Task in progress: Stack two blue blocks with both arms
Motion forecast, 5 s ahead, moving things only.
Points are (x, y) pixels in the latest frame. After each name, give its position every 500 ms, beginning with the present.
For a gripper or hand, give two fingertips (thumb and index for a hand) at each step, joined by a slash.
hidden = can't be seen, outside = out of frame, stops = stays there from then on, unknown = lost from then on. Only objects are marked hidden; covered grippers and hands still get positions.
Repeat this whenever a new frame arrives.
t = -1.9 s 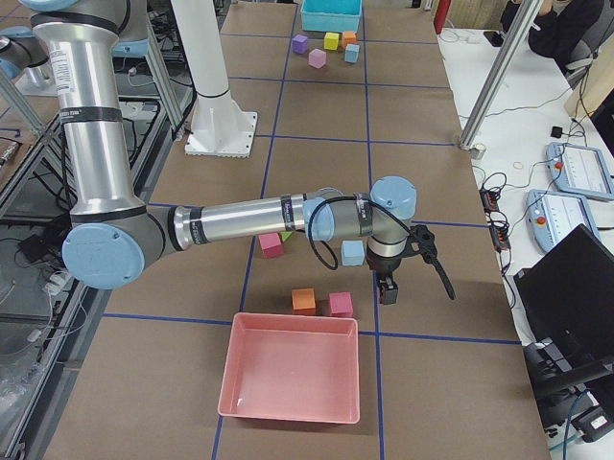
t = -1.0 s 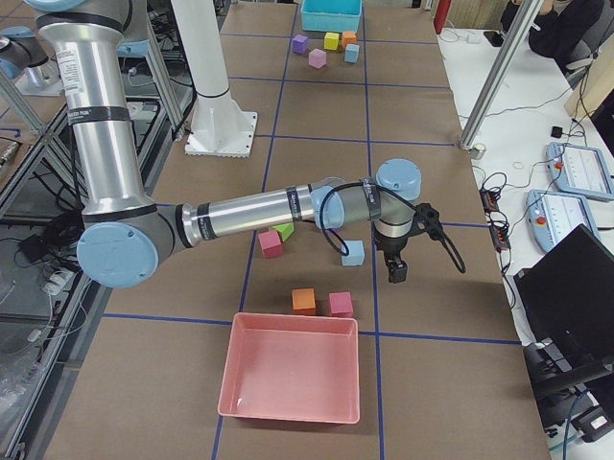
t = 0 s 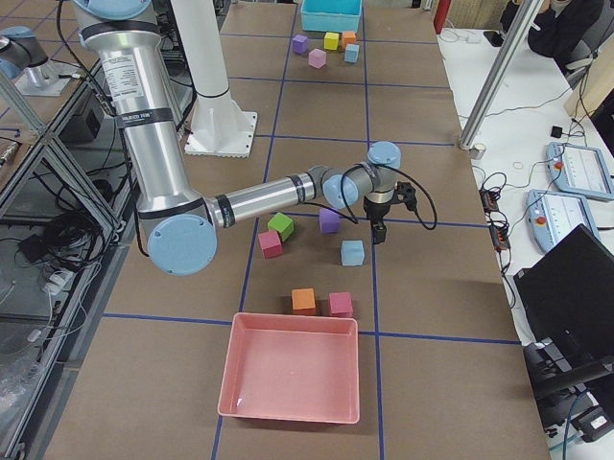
light blue block: (352, 253) (352, 253) (352, 253) (352, 253) (352, 253) (352, 252) (352, 251) (353, 246) (355, 237) (353, 195) (351, 152)
robot's right gripper: (370, 220)/(376, 243) (361, 228)/(367, 250) (357, 234)/(363, 257) (356, 236)/(362, 258) (356, 239)/(362, 262) (354, 242)/(360, 264) (352, 241)/(358, 262) (352, 245)/(356, 259) (358, 231)/(362, 246) (376, 176)/(379, 190) (366, 135)/(366, 147)

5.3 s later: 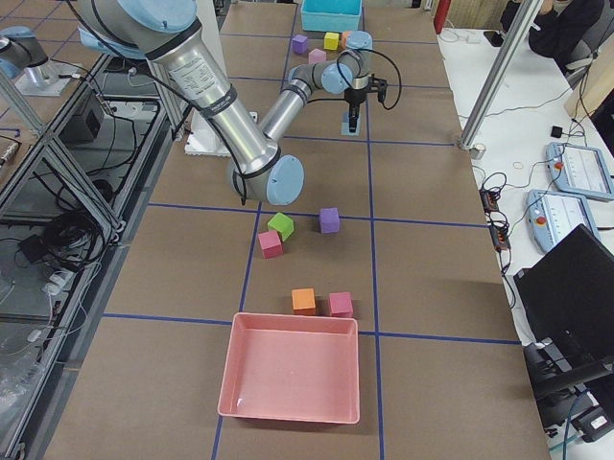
light blue block: (350, 124) (335, 128) (329, 132) stops
robot's left gripper: outside outside outside outside outside (376, 4)/(373, 12) (371, 25)/(369, 33) (367, 36)/(364, 44) (363, 38)/(361, 47) (360, 40)/(357, 49) (357, 44)/(355, 52)
robot's right gripper: (353, 121)/(352, 132) (337, 125)/(336, 134) (333, 129)/(331, 138) (332, 130)/(330, 140) (355, 130)/(355, 145) (386, 152)/(389, 172) (401, 188)/(408, 214) (405, 229)/(415, 258) (402, 240)/(412, 271) stops

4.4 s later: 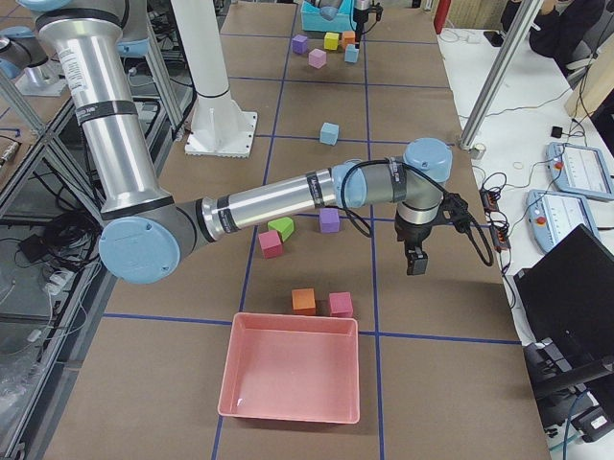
light blue block: (351, 54) (351, 54) (351, 54) (351, 54) (352, 54) (352, 54) (352, 59) (350, 69) (349, 79) (346, 92) (342, 105)
robot's left gripper: (360, 39)/(358, 48) (358, 43)/(356, 52) (356, 45)/(354, 53) (355, 47)/(352, 56) (354, 49)/(352, 57) (354, 51)/(352, 57) (357, 51)/(356, 56) (363, 52)/(363, 58) (352, 75)/(353, 81) (346, 98)/(347, 106) (340, 112)/(341, 120)

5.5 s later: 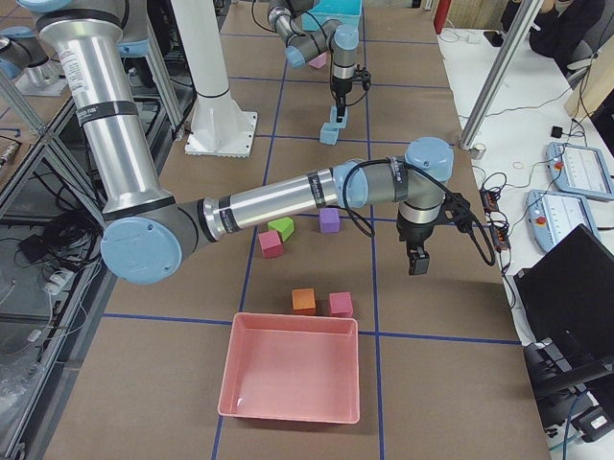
human hand: outside outside outside (26, 241)/(29, 248) (41, 319)/(56, 329) outside outside outside outside outside outside
robot's left gripper: (338, 114)/(339, 122) (337, 114)/(338, 123) (334, 117)/(334, 126) (333, 117)/(332, 126) (331, 117)/(331, 127) (331, 111)/(330, 125) (345, 74)/(344, 85) (366, 25)/(363, 34) outside outside outside
robot's right gripper: (404, 241)/(413, 272) (404, 241)/(414, 272) (404, 242)/(414, 273) (404, 242)/(414, 273) (405, 242)/(414, 273) (405, 241)/(414, 272) (407, 239)/(416, 270) (413, 237)/(423, 268) (415, 235)/(425, 265) (414, 233)/(425, 262) (414, 251)/(424, 281)

